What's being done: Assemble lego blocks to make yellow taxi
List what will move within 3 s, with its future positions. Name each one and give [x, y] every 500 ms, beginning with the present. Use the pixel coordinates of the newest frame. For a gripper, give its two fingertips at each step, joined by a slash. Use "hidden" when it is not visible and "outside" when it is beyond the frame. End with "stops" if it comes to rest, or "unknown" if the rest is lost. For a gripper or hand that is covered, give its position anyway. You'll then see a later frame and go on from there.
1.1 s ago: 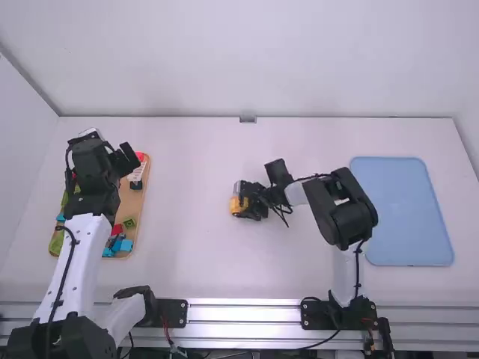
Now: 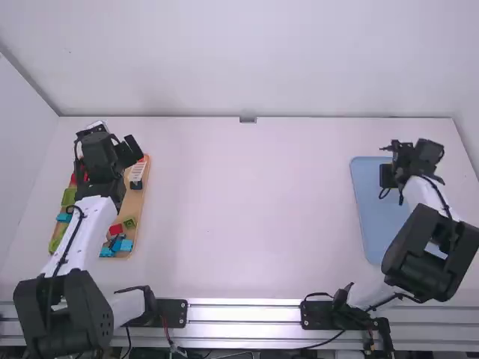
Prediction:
robot's left gripper: [98, 153]/[129, 139] [101, 155]/[131, 141] [121, 149]/[155, 146] [146, 138]/[179, 147] [140, 165]/[163, 166] [149, 196]/[160, 197] [157, 209]/[158, 209]
robot's right gripper: [384, 173]/[403, 172] [387, 195]/[412, 203] [372, 175]/[407, 179] [337, 157]/[373, 149] [338, 166]/[364, 165] [339, 197]/[349, 197] [340, 209]/[341, 209]

